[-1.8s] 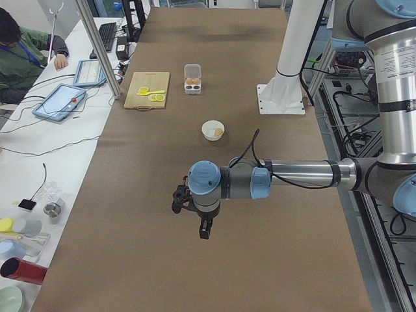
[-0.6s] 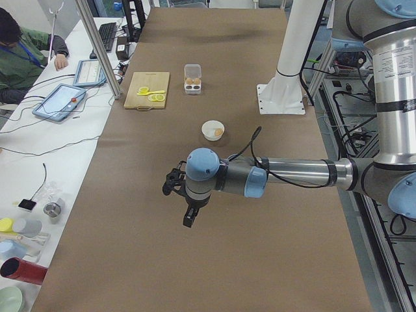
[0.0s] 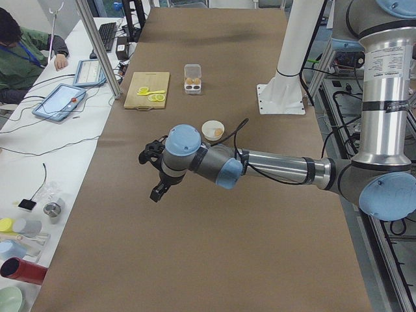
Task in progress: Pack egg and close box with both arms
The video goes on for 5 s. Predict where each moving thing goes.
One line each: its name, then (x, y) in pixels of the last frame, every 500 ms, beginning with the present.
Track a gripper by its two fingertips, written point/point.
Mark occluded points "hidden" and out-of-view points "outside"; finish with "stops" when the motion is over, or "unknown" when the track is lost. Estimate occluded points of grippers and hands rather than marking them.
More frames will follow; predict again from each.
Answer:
robot's left gripper: (158, 198)/(174, 180) (148, 179)/(166, 164) (157, 149)/(176, 140) (177, 133)/(194, 128) (190, 130)/(207, 128) (201, 129)/(217, 127) (204, 131)/(219, 129) (206, 132)/(220, 130) (209, 131)/(222, 129) stops
robot's right gripper: (203, 5)/outside (201, 7)/(199, 2) (199, 18)/(196, 13) (200, 22)/(196, 18) stops

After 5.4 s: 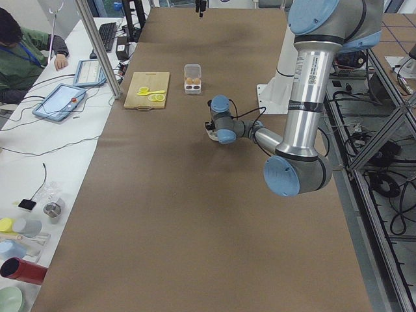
brown egg: hidden hidden hidden hidden (188, 91) (189, 87) (190, 82) (191, 81) (192, 82) stops
robot's left gripper: (212, 130)/(224, 129) (213, 128)/(220, 127) (200, 120)/(208, 119) (195, 105)/(202, 103) (190, 93)/(197, 91) (189, 90)/(196, 88) (193, 83)/(200, 81) (191, 77)/(198, 74) (192, 80)/(199, 78) stops

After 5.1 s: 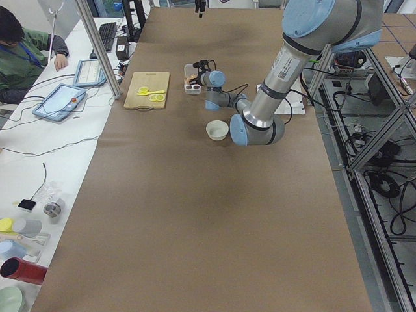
robot's left gripper: (191, 81)/(197, 79) (192, 81)/(198, 79) (191, 81)/(201, 78) (190, 80)/(201, 76) (186, 78)/(196, 74) (178, 77)/(189, 68) (172, 91)/(182, 80) (158, 123)/(170, 110) (151, 150)/(166, 136) (154, 156)/(169, 142) (156, 175)/(169, 158)
robot's right gripper: (200, 22)/(196, 18) (200, 22)/(196, 18) (200, 22)/(196, 18) (200, 22)/(196, 18) (199, 22)/(197, 18) (199, 24)/(198, 21) (196, 34)/(196, 31) (197, 49)/(197, 49) (197, 67)/(197, 67) (194, 76)/(194, 76) (192, 74)/(192, 74)

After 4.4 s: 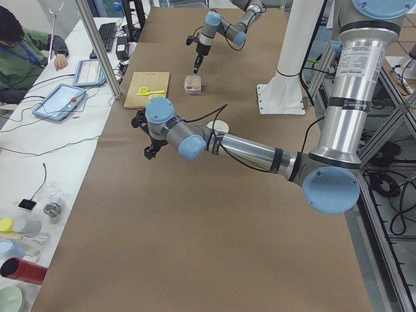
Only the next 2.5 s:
robot's left gripper: (154, 156)/(168, 141) (155, 170)/(169, 153) (160, 212)/(172, 191) (183, 225)/(188, 200) (189, 226)/(194, 202) (189, 228)/(193, 203)
robot's right gripper: (194, 76)/(194, 76) (192, 75)/(192, 75) (187, 67)/(188, 65) (184, 53)/(185, 48) (191, 33)/(190, 28) (209, 20)/(208, 15)

